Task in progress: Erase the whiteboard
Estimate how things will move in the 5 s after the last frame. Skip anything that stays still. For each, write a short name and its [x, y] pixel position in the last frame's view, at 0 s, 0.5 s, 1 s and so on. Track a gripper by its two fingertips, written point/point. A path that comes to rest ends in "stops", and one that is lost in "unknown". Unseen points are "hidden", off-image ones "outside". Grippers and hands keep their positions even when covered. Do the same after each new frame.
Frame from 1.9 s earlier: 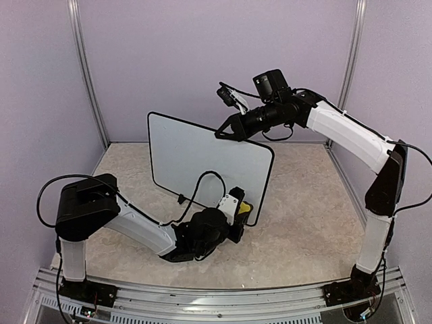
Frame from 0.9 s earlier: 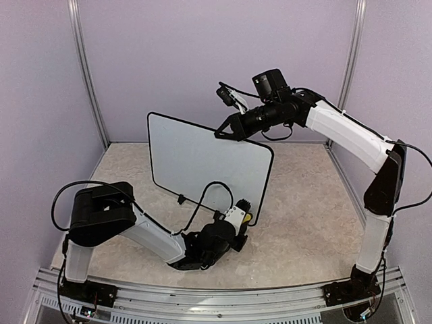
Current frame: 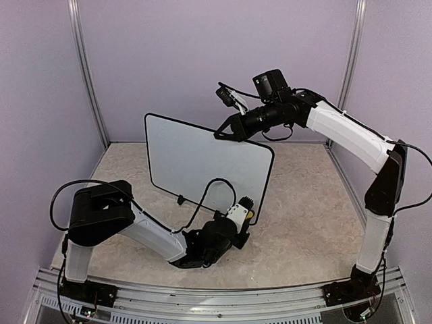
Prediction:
yellow and black eraser: [247, 215] [244, 216] [242, 219] [245, 212] [248, 196] [242, 215] [241, 216] [246, 209] [250, 214] [227, 203] [216, 191]
robot's left gripper: [242, 214]/[248, 217] [240, 215]/[247, 219] [238, 218]/[244, 221] [241, 208]/[247, 212] [245, 196]/[251, 199] [237, 220]/[243, 223] [231, 210]/[238, 214] [242, 202]/[248, 205] [247, 215]/[253, 218] [221, 210]/[228, 213] [212, 189]/[219, 191]
robot's right gripper: [216, 138]/[216, 138] [216, 138]/[216, 138] [216, 138]/[216, 138] [215, 138]/[215, 138] [217, 137]/[218, 136] [216, 137]/[217, 137] [216, 136]/[216, 136] [216, 136]/[216, 136] [214, 138]/[215, 137] [213, 136]/[213, 136] [211, 146]/[217, 144]

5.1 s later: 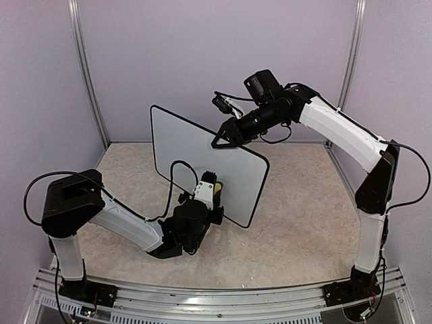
black-framed whiteboard: [205, 167] [213, 170] [214, 170] [214, 171] [213, 171] [211, 169] [210, 168] [210, 167] [211, 168] stops
yellow and black eraser: [215, 188] [215, 189] [221, 205] [235, 215] [242, 216] [240, 213] [236, 202] [234, 195] hidden hidden [121, 192]
robot's left gripper: [211, 189]/[219, 191] [211, 189]/[218, 191] [212, 202]/[218, 205] [242, 220]/[248, 225] [238, 213]/[245, 216] [237, 217]/[244, 220] [233, 202]/[240, 206] [222, 183]/[230, 186] [175, 166]/[182, 166] [138, 188]/[145, 187] [118, 189]/[124, 188]
robot's right gripper: [213, 146]/[219, 145] [228, 146]/[228, 146] stops

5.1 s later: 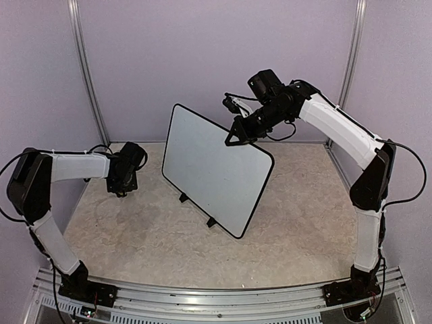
black-framed whiteboard: [213, 169] [213, 169] [213, 169] [214, 170] [216, 170] [223, 169] [230, 167] [227, 169] [224, 171] stops
yellow and black eraser: [121, 192] [121, 194] [124, 195] [126, 196] [123, 195] [122, 192] [120, 189] [121, 185] [122, 181] [125, 180] [130, 179]
robot's left gripper: [118, 186]/[124, 186] [114, 190]/[128, 188] [118, 197]/[133, 195] [123, 193]/[143, 190] [120, 190]/[143, 185] [118, 186]/[141, 179] [116, 184]/[140, 177] [117, 183]/[140, 176] [114, 174]/[134, 160] [123, 178]/[135, 159] [127, 176]/[134, 157]
robot's right gripper: [227, 143]/[227, 143] [227, 144]/[228, 143] [227, 144]/[228, 144] [227, 143]/[228, 143] [222, 140]/[230, 139] [227, 132]/[239, 130] [227, 125]/[240, 123] [211, 155]/[221, 151] [178, 173]/[187, 169] [146, 190]/[153, 186] [131, 183]/[137, 178]

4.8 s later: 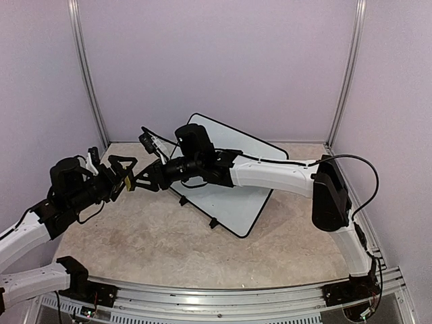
yellow and black eraser: [130, 181] [130, 178] [134, 182] [141, 194] [148, 209] [143, 205] [138, 200] [136, 198] stops
robot's left gripper: [127, 178]/[135, 160] [129, 177]/[135, 158] [128, 178]/[135, 160] [114, 180]/[122, 161] [95, 183]/[104, 162] [98, 187]/[108, 166] [114, 190]/[123, 171] [126, 194]/[133, 176] [135, 201]/[137, 183] [141, 200]/[139, 182] [139, 195]/[137, 185]
robot's right gripper: [133, 182]/[139, 177] [130, 182]/[136, 178] [137, 184]/[140, 183] [145, 179]/[147, 178] [150, 210]/[152, 209] [146, 213]/[153, 209] [138, 202]/[143, 197] [136, 204]/[141, 198] [138, 204]/[141, 197] [136, 198]/[138, 191] [136, 197]/[138, 190]

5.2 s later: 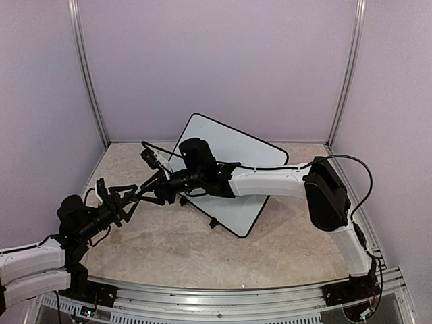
yellow and black eraser: [132, 197] [127, 195] [133, 206] [135, 209] [135, 209] [135, 209] [135, 209] hidden hidden hidden hidden
robot's left gripper: [138, 198]/[136, 186] [117, 192]/[122, 172] [115, 209]/[126, 188] [128, 172]/[144, 155] [168, 196]/[188, 197] [173, 197]/[189, 200] [177, 197]/[187, 199] [185, 209]/[189, 210] [205, 211]/[210, 212] [178, 208]/[194, 212] [179, 204]/[191, 209]
robot's right gripper: [140, 194]/[144, 187] [163, 170]/[169, 162] [164, 165]/[171, 155] [209, 167]/[221, 158] [238, 150]/[251, 143] [248, 150]/[263, 142] [250, 149]/[265, 140] [252, 146]/[267, 138] stops

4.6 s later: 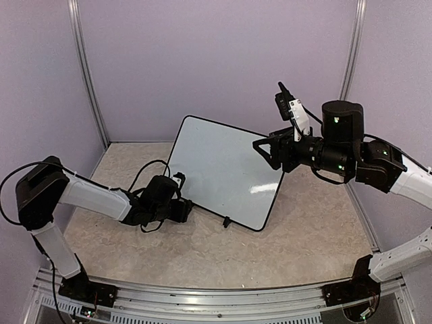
black-framed whiteboard: [224, 170] [224, 170] [227, 169] [230, 167] [231, 159] [218, 144] [210, 144] [207, 147] stops
robot's left gripper: [175, 203]/[191, 208] [180, 206]/[192, 212] [195, 207]/[197, 208] [204, 210]/[206, 211] [213, 206]/[216, 205] [206, 192]/[208, 191] [203, 193]/[205, 193] [189, 198]/[208, 189] [178, 217]/[204, 213] [173, 218]/[199, 225] [139, 173]/[157, 177]
robot's right gripper: [255, 143]/[271, 135] [253, 144]/[268, 136] [253, 144]/[268, 136] [251, 145]/[266, 137] [257, 139]/[274, 132] [264, 142]/[281, 136] [265, 143]/[281, 137] [263, 145]/[280, 139] [261, 149]/[288, 140] [272, 174]/[299, 164] [288, 169]/[315, 161]

